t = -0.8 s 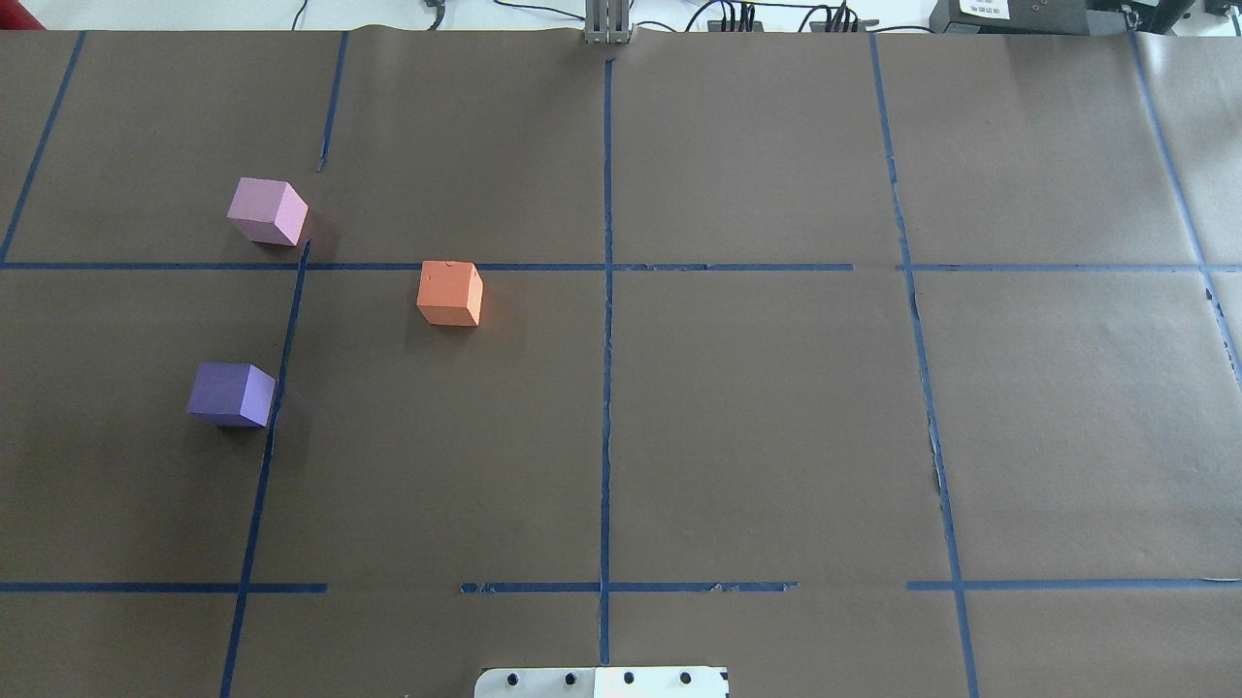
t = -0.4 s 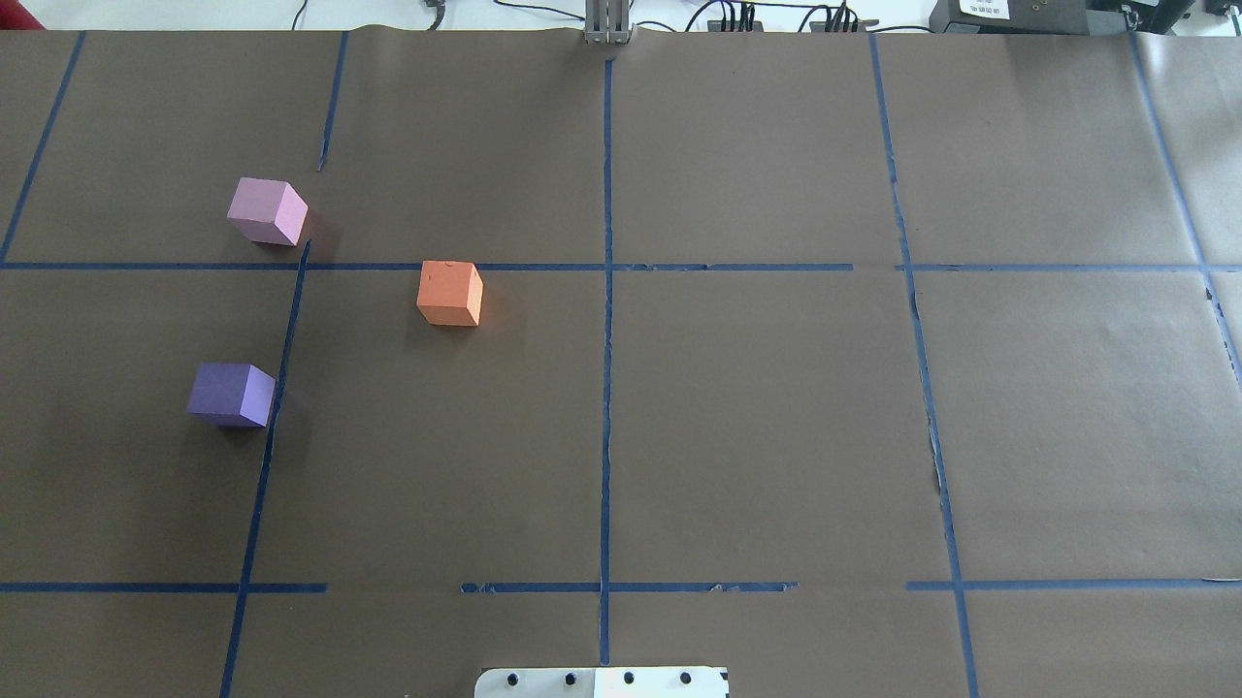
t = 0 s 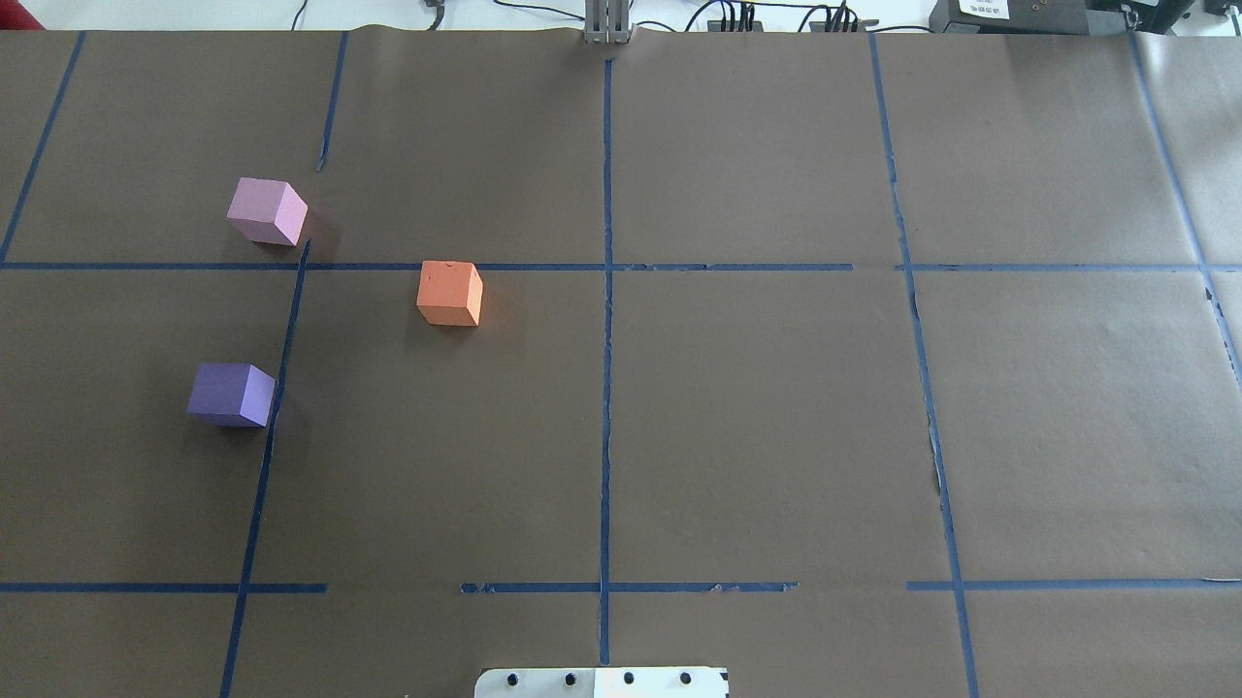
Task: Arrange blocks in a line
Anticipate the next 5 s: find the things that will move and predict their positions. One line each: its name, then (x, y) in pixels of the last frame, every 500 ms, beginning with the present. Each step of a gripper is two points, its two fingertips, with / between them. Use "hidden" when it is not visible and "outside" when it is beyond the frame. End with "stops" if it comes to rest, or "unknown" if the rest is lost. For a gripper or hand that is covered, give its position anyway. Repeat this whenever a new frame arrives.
orange block: (450, 293) (450, 293) (450, 293) (449, 291) (444, 286) (440, 281) (411, 278) (318, 282) (255, 289) stops
robot's left gripper: outside (180, 190)/(249, 200) (349, 230)/(421, 230) (389, 259)/(459, 257) (408, 289)/(477, 285) (419, 301)/(472, 299) (385, 280)/(428, 279) (257, 281)/(299, 282) (233, 295)/(275, 296) (206, 294)/(275, 296) (120, 219)/(195, 217)

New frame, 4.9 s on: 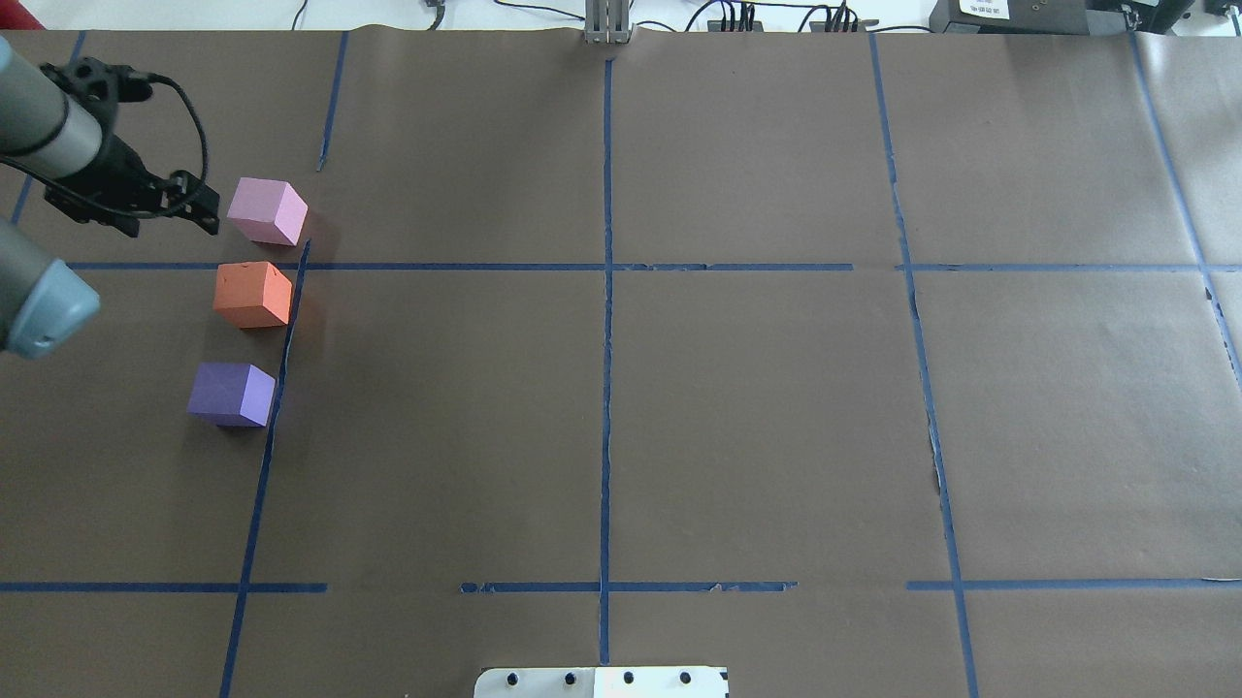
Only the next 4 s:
robot's left gripper: (144, 236)/(219, 236) outside/(21, 181) outside outside stops

